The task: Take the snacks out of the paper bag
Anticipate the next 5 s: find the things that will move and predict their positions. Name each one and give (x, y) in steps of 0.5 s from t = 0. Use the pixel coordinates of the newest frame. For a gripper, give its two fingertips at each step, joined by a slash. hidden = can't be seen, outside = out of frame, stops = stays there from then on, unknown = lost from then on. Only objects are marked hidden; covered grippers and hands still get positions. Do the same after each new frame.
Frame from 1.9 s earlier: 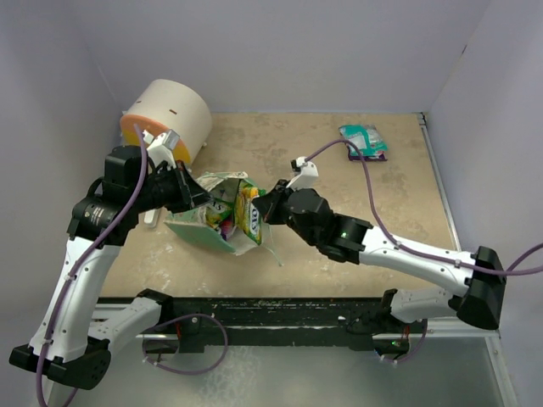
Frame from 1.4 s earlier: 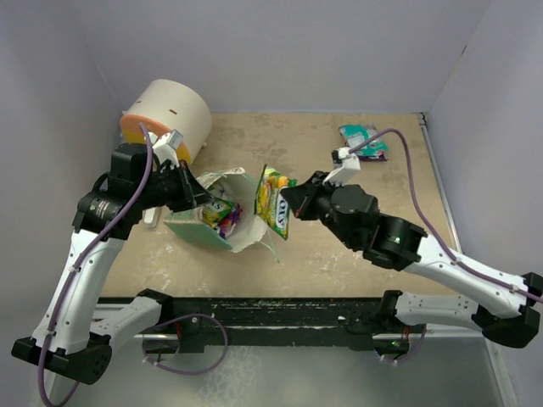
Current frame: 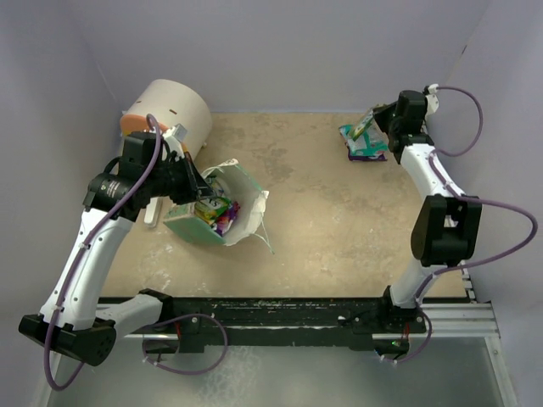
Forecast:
green and yellow candy packet: (366, 124) (361, 122) (364, 137) stops
purple candy packet: (221, 217) (220, 216) (219, 215) (219, 215) (219, 215) (221, 217) (222, 220) (222, 222) (221, 224) (221, 226) (221, 229)
right gripper: (373, 109)/(374, 113) (372, 108)/(373, 111) (380, 136)/(381, 140) (378, 139)/(380, 143) (381, 137)/(384, 145) (329, 144)/(338, 157) (262, 192)/(260, 213) (239, 208)/(235, 228) (228, 210)/(228, 226) (218, 212)/(220, 224) (220, 208)/(222, 217)

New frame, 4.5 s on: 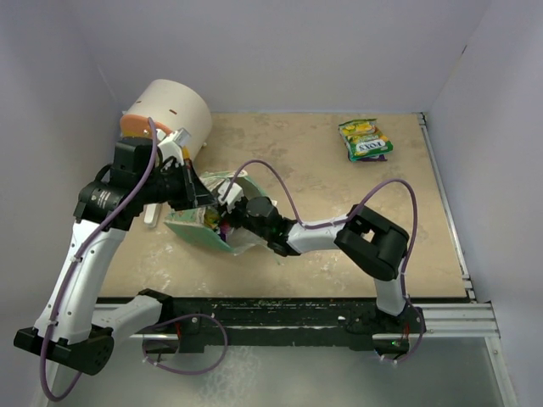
green and yellow candy packet: (214, 215) (218, 216) (226, 218) (230, 220) (229, 219) (226, 217) (228, 216) (254, 208) (311, 186) (338, 169) (353, 179)
left gripper: (216, 200)/(214, 203) (215, 200)/(212, 203) (214, 201)/(212, 204) (215, 201)/(213, 204) (215, 201)/(212, 204) (214, 200)/(211, 204) (210, 198)/(208, 202) (205, 195)/(202, 198) stops
right gripper: (217, 212)/(220, 224) (220, 208)/(223, 216) (233, 213)/(235, 218) (239, 216)/(239, 226) (236, 213)/(234, 226) (230, 211)/(231, 219) (231, 211)/(233, 215) (257, 204)/(259, 208) (310, 177)/(312, 180) (339, 157)/(340, 161) (364, 176)/(366, 179)

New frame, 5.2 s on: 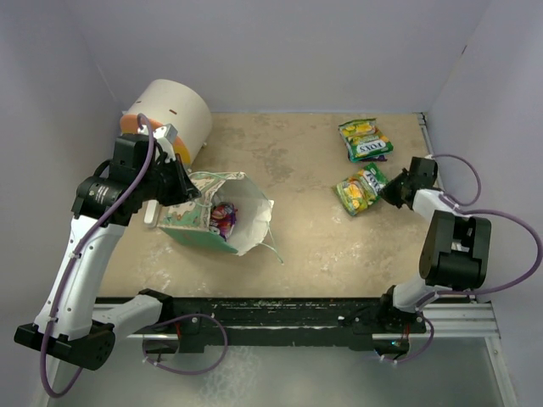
green paper bag: (220, 214) (220, 214) (221, 215) (220, 220) (220, 225) (219, 230) (217, 230) (216, 229) (215, 226) (211, 221) (213, 221)
green and yellow candy packet: (362, 189) (372, 194) stops
purple candy packet: (219, 220) (219, 220) (220, 220) (220, 225) (221, 231) (221, 236) (222, 237) (222, 235) (222, 233) (222, 230) (228, 227)
left gripper: (201, 193)/(199, 197) (201, 193)/(199, 197) (209, 201)/(206, 204) (213, 208)/(210, 211) (217, 216)/(214, 219) (221, 223)/(218, 227) (228, 212)/(225, 216) (231, 206)/(229, 209) (228, 211)/(226, 214) (222, 221)/(219, 224) (217, 220)/(215, 223)
right gripper: (379, 191)/(381, 194) (387, 201)/(389, 205) (388, 186)/(396, 197) (338, 205)/(350, 215) (291, 227)/(305, 238) (245, 249)/(261, 261) (232, 239)/(241, 252) (228, 232)/(233, 245) (226, 228)/(229, 240) (224, 224)/(226, 231) (235, 226)/(237, 231)

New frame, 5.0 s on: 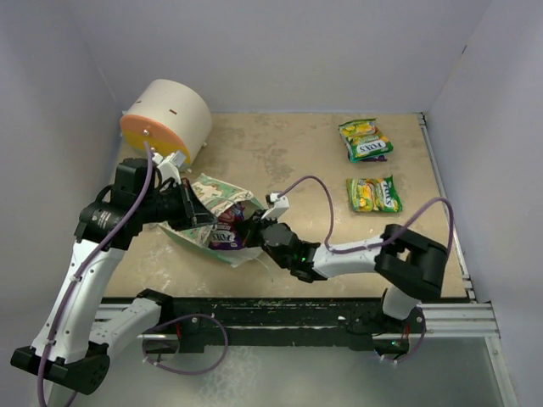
purple candy packet: (228, 227) (253, 232) (289, 240) (344, 193) (367, 185) (374, 188) (373, 191) stops
left gripper: (217, 220)/(215, 223) (220, 211)/(217, 215) (214, 210)/(211, 214) (211, 210)/(208, 213) (210, 207)/(208, 210) (210, 205)/(208, 209) (211, 206)/(208, 209) (210, 211)/(208, 214) (205, 224)/(203, 228) (205, 225)/(203, 228) (212, 210)/(210, 213)
right gripper: (235, 226)/(237, 231) (259, 231)/(260, 234) (292, 237)/(294, 241) (345, 197)/(346, 201) (368, 188)/(371, 191) (377, 192)/(380, 193) (374, 197)/(381, 199) (357, 208)/(374, 208) (300, 219)/(318, 233) (240, 237)/(258, 254) (214, 232)/(223, 246)

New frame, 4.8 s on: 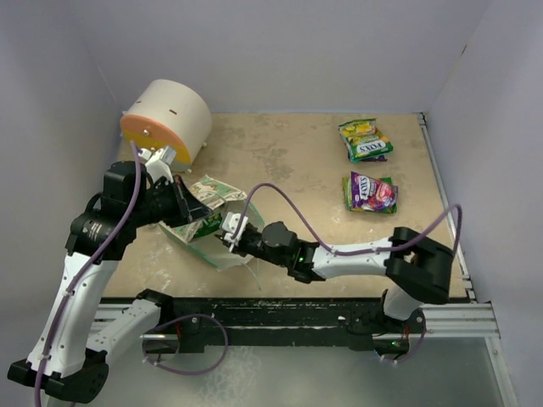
green paper bag: (212, 224) (212, 224) (211, 224) (208, 222) (204, 220) (202, 219) (205, 219) (209, 220) (213, 220) (212, 227) (212, 230)
dark green snack packet: (204, 225) (203, 225) (202, 225) hidden hidden hidden (202, 224) (203, 226) (204, 230) (204, 234) (201, 235)
left gripper: (212, 211)/(210, 215) (212, 208)/(210, 211) (212, 204)/(210, 208) (210, 205)/(207, 209) (207, 206)/(205, 210) (204, 207)/(201, 211) (200, 210)/(197, 213) (203, 214)/(201, 217) (207, 221)/(205, 225) stops
right gripper: (216, 234)/(227, 248) (209, 227)/(213, 242) (201, 221)/(200, 235) (200, 217)/(198, 231) (198, 214)/(198, 227) (199, 211)/(200, 225) (212, 213)/(216, 228) (212, 214)/(217, 231) (204, 219)/(209, 236) (190, 237)/(203, 255) (195, 237)/(210, 259)

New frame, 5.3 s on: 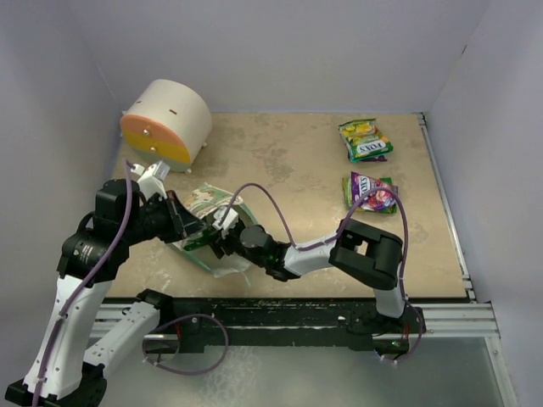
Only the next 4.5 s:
green paper bag: (213, 231) (209, 227) (206, 224) (209, 223) (207, 222) (199, 220) (200, 220) (210, 222) (213, 225) (215, 225)
right gripper: (204, 231)/(217, 256) (194, 224)/(202, 244) (191, 219)/(198, 239) (205, 229)/(208, 248) (188, 223)/(188, 240) (180, 211)/(179, 225) (182, 210)/(182, 222) (195, 214)/(197, 226) (196, 219)/(200, 235) (194, 228)/(200, 246)

